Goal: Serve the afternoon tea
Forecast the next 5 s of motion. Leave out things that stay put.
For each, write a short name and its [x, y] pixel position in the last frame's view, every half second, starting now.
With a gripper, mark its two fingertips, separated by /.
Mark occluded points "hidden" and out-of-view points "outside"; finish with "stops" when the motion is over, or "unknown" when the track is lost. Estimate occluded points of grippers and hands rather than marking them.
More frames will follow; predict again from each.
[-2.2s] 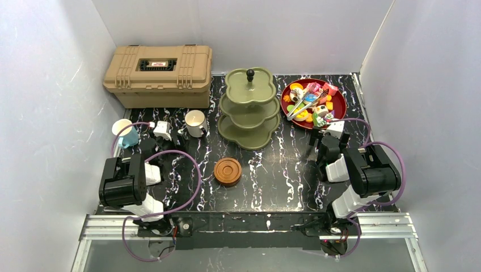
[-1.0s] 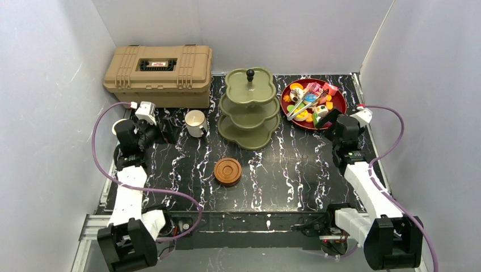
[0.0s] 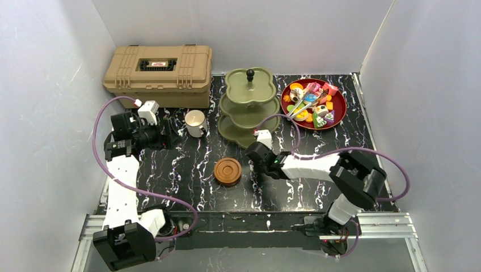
stack of brown wooden coasters: [228, 171] [217, 173] [194, 175] [185, 177] [184, 178] [183, 178] [180, 176] [177, 173] [173, 170] stops
green three-tier serving stand: [250, 110] [250, 110] [250, 110] [250, 110] [250, 110] [250, 110] [249, 113] [248, 116] [246, 125] [245, 131] [244, 131]
robot's left gripper: [166, 139]/[182, 139] [166, 138]/[182, 137] [164, 137]/[181, 136] [161, 127]/[178, 126] [194, 156]/[205, 171] [201, 181]/[202, 200] [196, 167]/[198, 185] [186, 162]/[188, 179] [190, 155]/[197, 176] [196, 156]/[205, 177] [196, 152]/[207, 173]
robot's right gripper: [258, 164]/[258, 164] [234, 172]/[234, 172] [205, 170]/[205, 170] [201, 163]/[212, 156] [231, 73]/[256, 67] [241, 82]/[263, 76] [242, 76]/[255, 73] [246, 78]/[253, 76] [242, 93]/[249, 90] [239, 102]/[246, 99] [239, 96]/[261, 87]

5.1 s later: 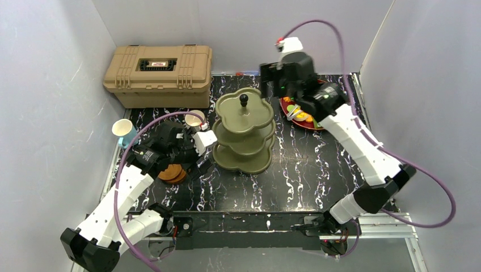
robot's left gripper: [197, 150]/[208, 171] [196, 145]/[209, 165] [194, 145]/[209, 164] [193, 143]/[207, 162] [191, 143]/[206, 161] [192, 138]/[206, 158] stops
robot's right gripper: [261, 86]/[285, 82] [313, 113]/[330, 119] [308, 120]/[320, 127] [309, 125]/[320, 133] [315, 128]/[320, 132] [325, 143]/[327, 145] [316, 128]/[325, 136] [314, 133]/[320, 138] [314, 121]/[322, 129] stops

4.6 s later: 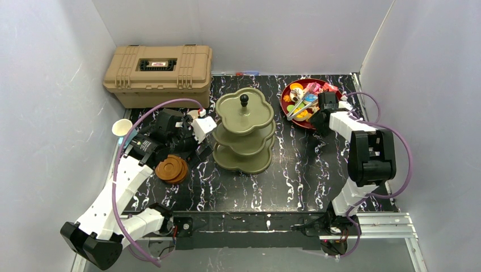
green three-tier serving stand: [244, 131] [244, 131] [240, 134] [236, 137] stops
red round tray of pastries: [313, 104] [313, 104] [309, 116] [304, 129] [301, 137] stops
metal serving tongs: [304, 105] [304, 105] [302, 124] [301, 143] [301, 156] [301, 156] [301, 156] [301, 156] [300, 154] [295, 142] [290, 146]
blue frosted donut: [310, 98] [310, 98] [305, 112] [301, 126] [298, 135] [298, 135] hidden hidden hidden [291, 140] [291, 139]
robot's left gripper: [192, 138]/[206, 159] [192, 138]/[206, 159] [192, 138]/[205, 158] [192, 139]/[205, 159] [193, 139]/[206, 160] [195, 139]/[208, 159] [194, 137]/[208, 157] [194, 136]/[207, 156] [195, 133]/[207, 155] [206, 129]/[209, 158] [234, 128]/[229, 154]
robot's right gripper: [314, 124]/[321, 132] [314, 127]/[322, 135] [322, 136]/[322, 136] [330, 152]/[331, 152] [322, 145]/[340, 156] [295, 154]/[317, 157] [295, 162]/[314, 163] [297, 158]/[306, 159] [298, 157]/[307, 157] [294, 145]/[302, 144] [294, 143]/[302, 142]

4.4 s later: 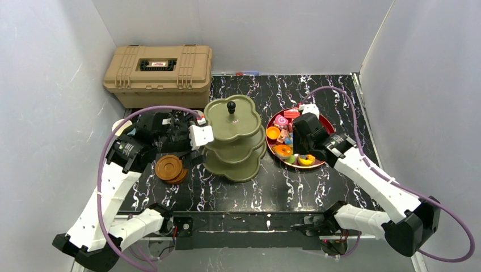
metal serving tongs: [296, 142] [290, 145] [285, 149] [280, 152] [279, 150] [276, 135] [271, 119] [272, 119] [273, 118] [277, 118] [279, 118]
robot's left gripper: [203, 130]/[208, 157] [231, 126]/[226, 153] [249, 142]/[249, 168] [263, 145]/[267, 169] [268, 152]/[269, 158] [264, 141]/[267, 146] [263, 133]/[266, 138] [262, 135]/[266, 139] [261, 133]/[267, 141] [258, 131]/[270, 148] [263, 136]/[267, 142]
robot's right gripper: [295, 146]/[303, 145] [293, 142]/[301, 141] [289, 141]/[297, 139] [284, 147]/[290, 144] [279, 146]/[285, 142] [276, 135]/[293, 129] [268, 127]/[283, 124] [262, 127]/[276, 122] [261, 121]/[267, 119] [270, 117]/[277, 116] [271, 116]/[278, 115]

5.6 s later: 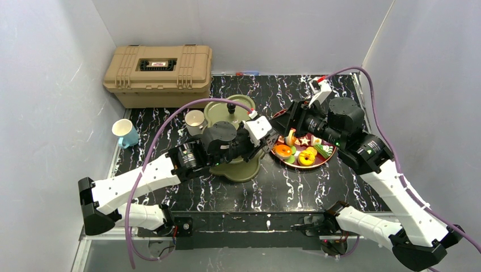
metal serving tongs: [280, 124] [280, 123] [281, 121] [281, 122] [288, 130] [298, 137] [291, 132] stops
robot's left gripper: [263, 136]/[267, 142] [262, 134]/[266, 139] [262, 135]/[265, 140] [260, 134]/[267, 143] [246, 112]/[264, 133] [184, 69]/[210, 81] [162, 109]/[186, 111] [164, 114]/[188, 118] stops
robot's right gripper: [267, 121]/[279, 119] [265, 126]/[278, 124] [265, 125]/[276, 124] [265, 124]/[270, 123] [287, 125]/[294, 124] [297, 127]/[304, 126] [291, 116]/[298, 115] [288, 116]/[299, 116] [289, 119]/[302, 120] [288, 117]/[299, 118] [292, 116]/[302, 116]

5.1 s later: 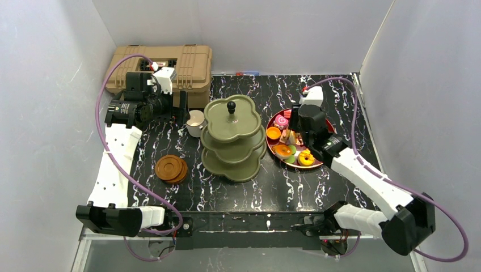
metal serving tongs: [292, 131] [286, 133] [277, 149] [276, 152] [276, 154] [277, 153] [277, 149] stops
blue frosted donut: [286, 137] [273, 149] [262, 169] [253, 170] [249, 169] [252, 166] [251, 163] [250, 167] stops
robot's right gripper: [292, 115]/[302, 115] [281, 126]/[289, 123] [274, 143]/[281, 142] [275, 149]/[280, 151] [274, 148]/[279, 151] [274, 148]/[282, 153] [279, 146]/[288, 150] [282, 148]/[294, 153] [286, 132]/[299, 138] [289, 140]/[302, 147] [289, 137]/[297, 143]

